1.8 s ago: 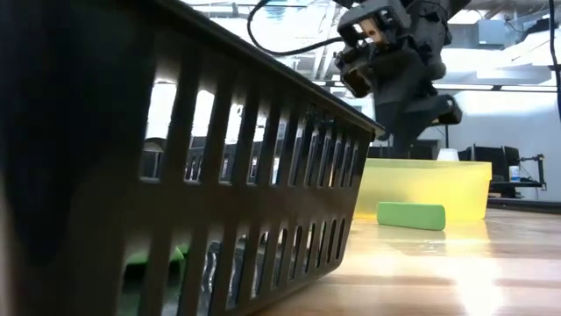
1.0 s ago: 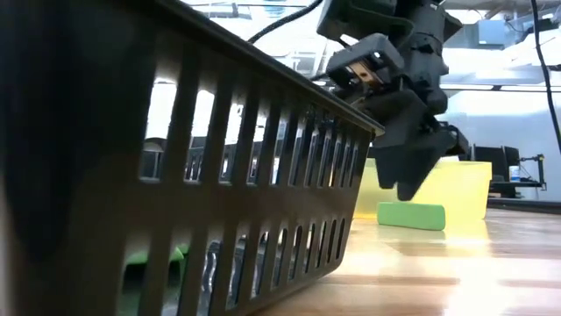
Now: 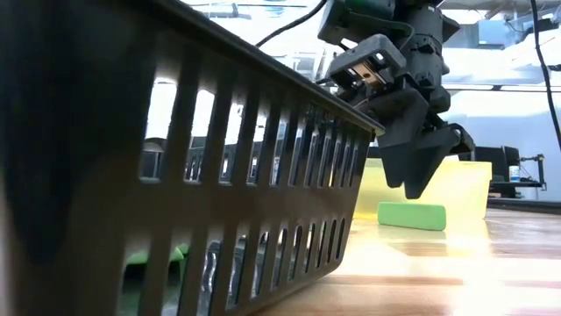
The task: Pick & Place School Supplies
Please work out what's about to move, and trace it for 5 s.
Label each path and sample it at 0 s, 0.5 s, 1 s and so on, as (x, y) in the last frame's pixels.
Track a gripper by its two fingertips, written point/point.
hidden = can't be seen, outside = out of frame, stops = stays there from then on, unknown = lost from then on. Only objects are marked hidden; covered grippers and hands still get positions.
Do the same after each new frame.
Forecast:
translucent yellow bin: (417, 190) (417, 190) (423, 190) (428, 190) stops
left gripper: outside outside outside outside outside outside outside outside outside (153, 171)/(184, 166) (192, 217)/(219, 210)
right gripper: (394, 186)/(412, 198) (393, 188)/(409, 198) (372, 180)/(391, 190) (351, 172)/(374, 182) (372, 123)/(397, 147) (345, 133)/(377, 158) (305, 163)/(332, 177) (296, 135)/(316, 150) (223, 22)/(246, 40) outside outside

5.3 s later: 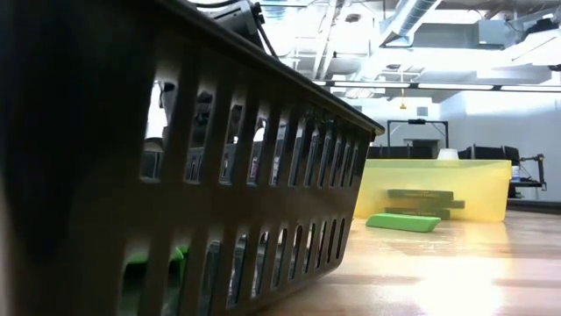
left gripper: (210, 237)/(232, 230) (210, 237)/(232, 230) (210, 237)/(231, 230) (209, 235)/(228, 229) (207, 234)/(226, 228) (209, 235)/(226, 229) (210, 236)/(227, 230) (212, 237)/(228, 231) (200, 204)/(224, 198) (184, 162)/(219, 158) (193, 215)/(228, 211)

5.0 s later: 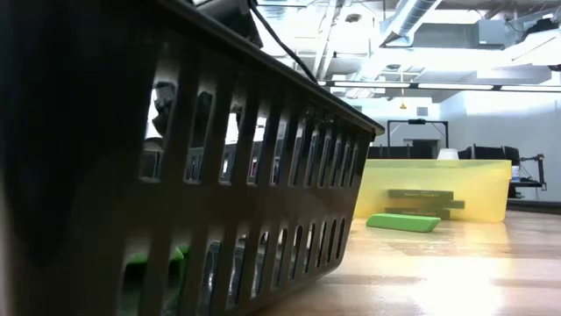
left gripper: (193, 215)/(228, 211) (197, 215)/(232, 211) (199, 222)/(235, 218) (209, 241)/(241, 235) (210, 242)/(242, 236) (212, 242)/(239, 236) (215, 242)/(236, 236) (216, 237)/(231, 232) (216, 236)/(232, 231) (217, 236)/(233, 231) (214, 230)/(234, 226)

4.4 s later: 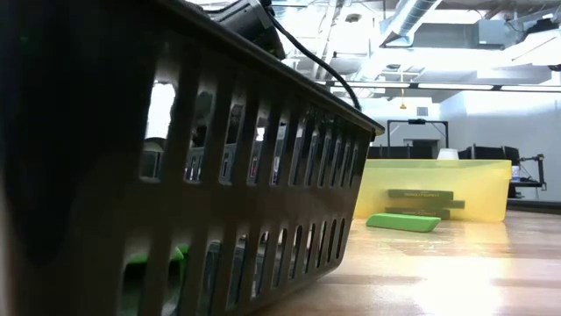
left gripper: (217, 237)/(233, 233) (214, 231)/(234, 227) (212, 225)/(234, 221) (209, 219)/(235, 215) (204, 228)/(234, 223) (208, 236)/(235, 230) (210, 238)/(235, 232) (213, 239)/(235, 233) (220, 239)/(237, 234) (221, 215)/(241, 210) (219, 186)/(245, 181)

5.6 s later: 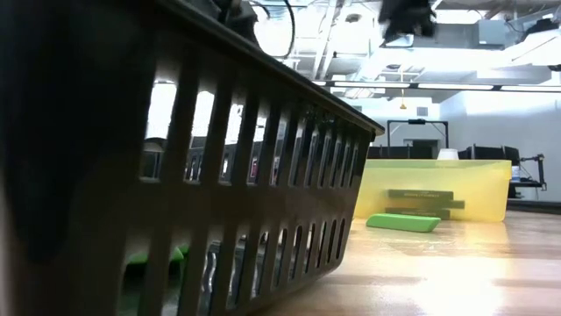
green eraser: (403, 223) (403, 223) (404, 223) (406, 222) (407, 222) (409, 222) (411, 221) (361, 218) (349, 218) stops
left gripper: (186, 123)/(219, 121) (180, 101)/(215, 98) (180, 101)/(215, 98) (180, 101)/(215, 98) (180, 101)/(215, 98) (180, 101)/(215, 98) (180, 101)/(215, 98) (180, 101)/(215, 98) (180, 101)/(215, 98) (176, 98)/(211, 96) (157, 84)/(192, 87)
right gripper: (381, 23)/(387, 41) (391, 101)/(404, 115) (392, 141)/(406, 150) (392, 182)/(409, 184) (393, 222)/(411, 219) (394, 222)/(411, 218) (396, 221)/(410, 218) (337, 190)/(360, 195) (323, 184)/(346, 190) (339, 206)/(361, 205) (335, 213)/(354, 210)

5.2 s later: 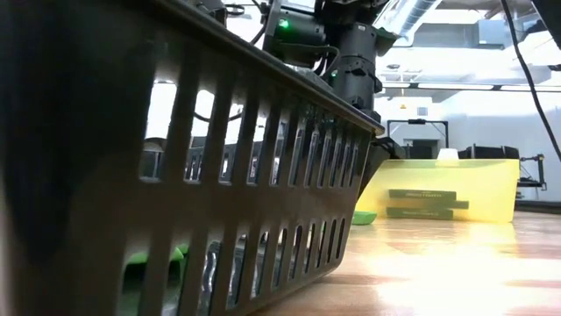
translucent yellow bin: (434, 190) (434, 190) (434, 190) (437, 180) (426, 181) (414, 189) stops
flat dark box with lettering: (422, 195) (422, 195) (422, 195) (428, 189) (413, 190) (397, 195) stops
flat dark box: (435, 204) (435, 204) (435, 204) (440, 195) (425, 196) (408, 203) stops
flat dark box with lettering: (420, 213) (420, 213) (420, 213) (430, 205) (419, 206) (404, 212) stops
right gripper: (333, 216)/(351, 212) (331, 215)/(348, 212) (324, 213)/(340, 211) (331, 216)/(349, 212) (327, 208)/(348, 206) (331, 170)/(357, 176) (335, 147)/(377, 163) (314, 192)/(378, 209) (300, 222)/(364, 233) (297, 221)/(359, 230) (277, 217)/(328, 226)

